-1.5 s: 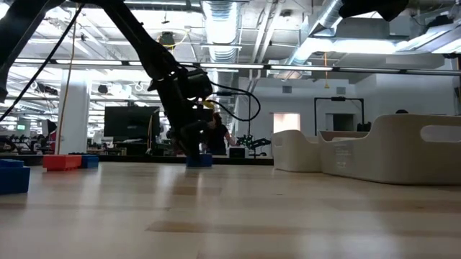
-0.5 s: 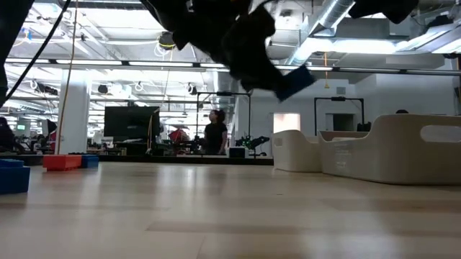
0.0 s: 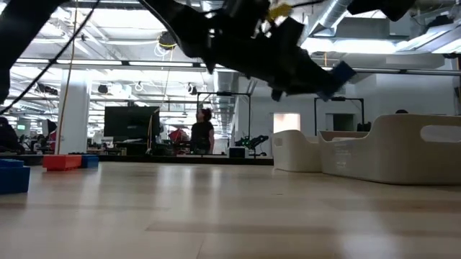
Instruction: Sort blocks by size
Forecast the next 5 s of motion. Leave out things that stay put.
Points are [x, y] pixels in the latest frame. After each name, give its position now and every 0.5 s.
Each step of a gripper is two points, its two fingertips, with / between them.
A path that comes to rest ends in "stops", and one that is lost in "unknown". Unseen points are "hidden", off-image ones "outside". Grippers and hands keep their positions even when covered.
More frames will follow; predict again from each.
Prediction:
blue block: [336, 81] [345, 101] [355, 121] [363, 137] stops
blue block: [11, 177] [11, 177] [11, 177] [11, 177] [11, 177] [11, 177] [11, 177] [13, 177] [26, 166] [88, 101] [179, 19]
robot's left gripper: [332, 87]/[335, 83] [341, 106]/[349, 101] [272, 108]/[275, 103] [130, 71]/[117, 60] outside [33, 142]/outside [23, 165]/outside [32, 170]/outside [23, 185]/outside [106, 103]/[89, 110] [191, 23]/[185, 22]
robot's right gripper: outside/[347, 9] outside/[349, 3] outside/[370, 13] [328, 29]/[327, 36] [268, 50]/[270, 54] [269, 31]/[271, 37] [273, 29]/[274, 36] [273, 29]/[275, 36] [273, 29]/[275, 36] [313, 10]/[311, 23] outside

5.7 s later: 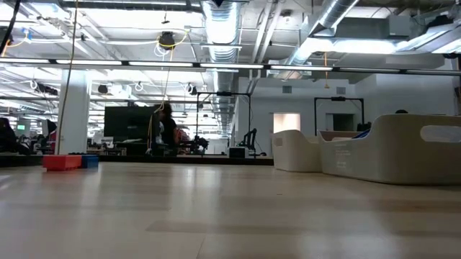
blue block: [218, 1] [234, 11] [361, 89] [359, 135] stops
blue block: [88, 161] [88, 161] [88, 161] [88, 161] [88, 161] [108, 162] [128, 163] [136, 163] [138, 163] [141, 163] [142, 163]
robot's left gripper: outside [222, 15]/[222, 6] [118, 62]/[107, 47] [126, 83]/[127, 86] [99, 129]/[106, 136] [86, 151]/[96, 157] [137, 144]/[146, 140] [118, 146]/[129, 145] [121, 152]/[130, 159] [159, 145]/[165, 149] [142, 159]/[150, 162]
robot's right gripper: outside outside [336, 78]/[342, 78] [350, 104]/[361, 101] [315, 71]/[327, 70] [316, 68]/[326, 67] [315, 68]/[326, 67] [312, 65]/[322, 66] [309, 64]/[319, 64] stops

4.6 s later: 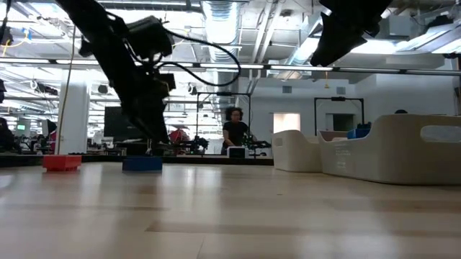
blue block: [142, 163] [142, 163] [174, 128] [223, 85] [301, 94] [339, 135] stops
robot's left gripper: [159, 142]/[166, 143] [138, 165]/[146, 169] [151, 159]/[153, 162] [224, 66]/[225, 64] [297, 95]/[302, 90] [343, 124]/[357, 119] [296, 89]/[306, 84] [141, 61]/[125, 42] [65, 120]/[70, 124] [55, 148]/[67, 148] [93, 153]/[101, 149]
robot's right gripper: [310, 64]/[320, 64] [308, 62]/[318, 62] [321, 63]/[328, 63] [310, 39]/[318, 46] [333, 21]/[340, 32] [346, 18]/[352, 30] outside/[377, 16] [331, 28]/[337, 37] [298, 53]/[305, 55] [288, 50]/[295, 51] [286, 47]/[294, 49]

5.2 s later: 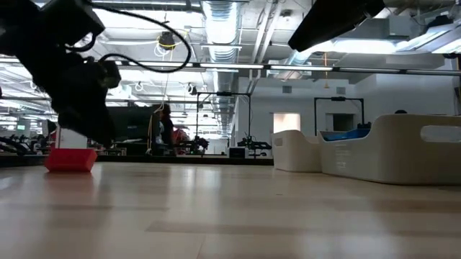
red block: [71, 160] [71, 160] [71, 161] [71, 162] [73, 163] [184, 138] [301, 115] [344, 133] stops
robot's left gripper: [111, 145]/[116, 138] [96, 129]/[103, 125] [87, 140]/[90, 138] [76, 159]/[75, 159] [73, 171]/[71, 173] [175, 121]/[177, 116] [305, 118]/[311, 115] [346, 122]/[359, 117] [286, 87]/[292, 82] [30, 57]/outside outside
robot's right gripper: [288, 45]/[295, 48] [289, 44]/[296, 48] [291, 43]/[298, 47] [291, 43]/[298, 47] [291, 43]/[298, 47] [343, 43]/[344, 51] [381, 64]/[381, 70] [391, 50]/[391, 58] [405, 43]/[401, 53] [364, 43]/[366, 53] [324, 56]/[329, 59]

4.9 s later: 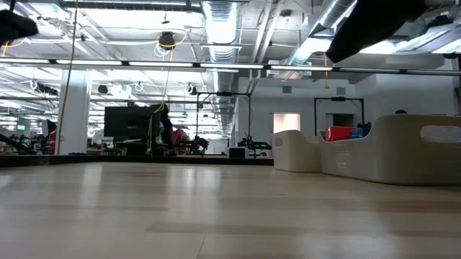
red block: hidden hidden hidden [43, 154] [192, 132] [277, 86] [318, 101] [345, 112] [351, 116] [357, 120] [361, 123]
robot's left gripper: outside outside outside [30, 159]/[13, 165] [208, 145]/[205, 149] [279, 81]/[282, 79] [330, 85]/[335, 83] [344, 110]/[354, 107] [292, 69]/[295, 65] [96, 67]/[69, 48] outside
robot's right gripper: [327, 52]/[331, 57] [325, 56]/[329, 59] [328, 50]/[331, 55] [334, 52]/[336, 57] [354, 26]/[363, 35] outside/[358, 9] outside outside outside outside outside/[357, 2]

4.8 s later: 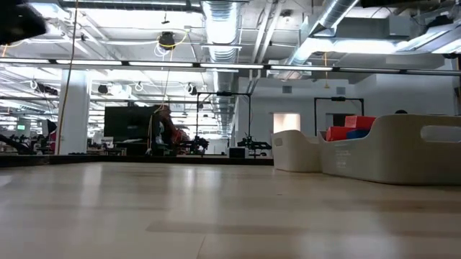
red block: hidden hidden hidden hidden hidden hidden [270, 76] [312, 91] [334, 115] [335, 120] [335, 125]
robot's left gripper: outside outside outside outside outside [211, 127]/[208, 126] [262, 71]/[264, 68] [315, 94]/[320, 91] [335, 119]/[342, 116] [290, 110]/[290, 108] [146, 87]/[128, 75]
robot's right gripper: outside outside/[353, 5] outside/[353, 5] outside/[353, 5] outside/[353, 5] outside/[364, 6] outside outside outside outside outside/[376, 5]

